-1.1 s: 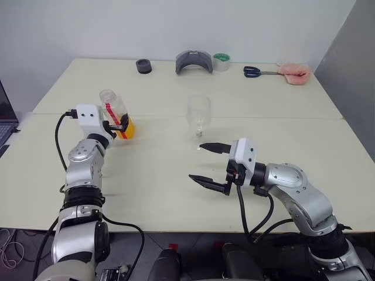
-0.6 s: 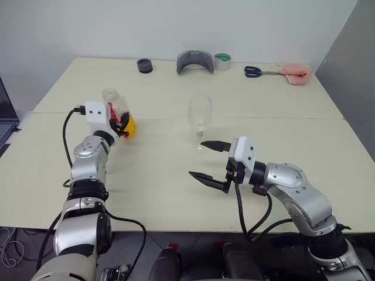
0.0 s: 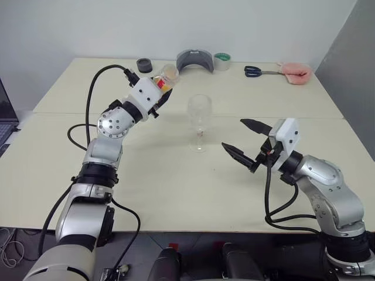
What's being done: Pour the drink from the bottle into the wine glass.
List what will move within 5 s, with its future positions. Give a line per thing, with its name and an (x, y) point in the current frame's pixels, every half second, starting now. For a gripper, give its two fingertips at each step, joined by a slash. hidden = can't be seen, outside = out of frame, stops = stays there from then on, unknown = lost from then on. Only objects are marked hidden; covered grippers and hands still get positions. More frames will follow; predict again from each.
clear plastic juice bottle: (159, 86) (165, 82) (168, 73) (172, 66) (170, 66) (171, 63) (172, 61) (171, 58) (171, 57) (171, 56) (174, 56)
left gripper: (153, 77)/(172, 88) (174, 71)/(177, 90) (177, 62)/(178, 83) (179, 55)/(177, 77) (176, 56)/(176, 77) (176, 53)/(176, 74) (177, 51)/(176, 72) (176, 47)/(175, 69) (176, 45)/(175, 67) (176, 44)/(176, 66) (177, 44)/(178, 65)
right gripper: (240, 120)/(221, 143) (244, 118)/(224, 139) (244, 118)/(224, 139) (242, 120)/(223, 141) (241, 123)/(222, 144) (238, 126)/(219, 146) (234, 127)/(215, 147) (235, 126)/(215, 146) (236, 126)/(216, 147) (236, 128)/(216, 148) (234, 129)/(214, 149)

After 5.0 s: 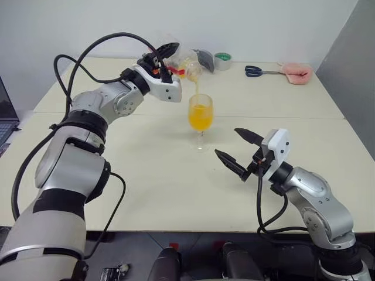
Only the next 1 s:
clear plastic juice bottle: (175, 55) (158, 65) (124, 114)
left gripper: (179, 43)/(178, 64) (150, 56)/(169, 68) (114, 111)/(134, 111)
right gripper: (234, 129)/(214, 149) (229, 126)/(209, 146) (207, 133)/(192, 159)

